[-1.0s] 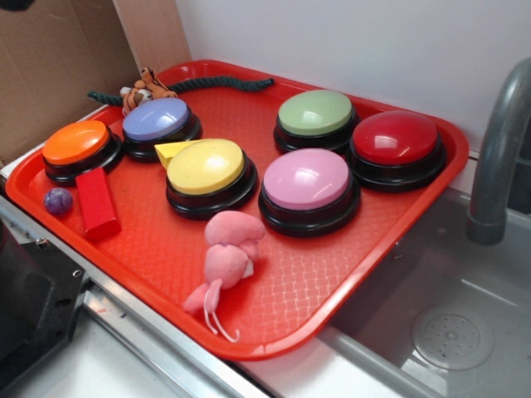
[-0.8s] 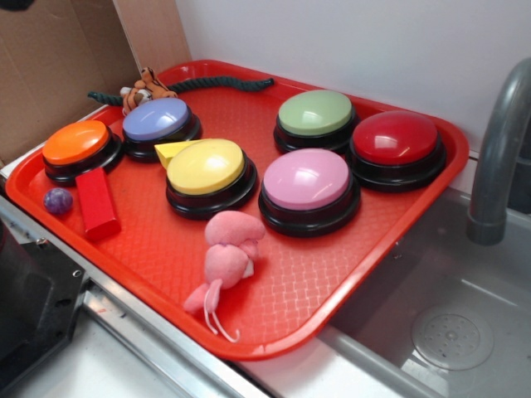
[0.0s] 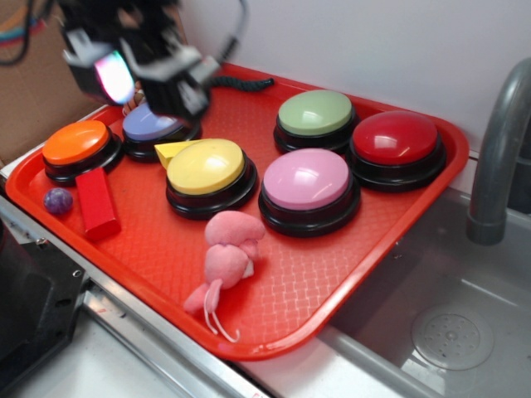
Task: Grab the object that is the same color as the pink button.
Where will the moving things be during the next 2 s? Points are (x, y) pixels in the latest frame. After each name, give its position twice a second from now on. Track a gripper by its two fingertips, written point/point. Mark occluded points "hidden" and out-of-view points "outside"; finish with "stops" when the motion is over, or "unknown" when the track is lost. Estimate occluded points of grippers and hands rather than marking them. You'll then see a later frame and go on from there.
pink plush bunny: (227, 260) (227, 260) (227, 260) (210, 218) (199, 192)
robot's right gripper: (127, 95)/(186, 105) (187, 222)/(259, 227) (206, 275)/(270, 274) (211, 271)/(254, 276) (198, 151)/(231, 158)

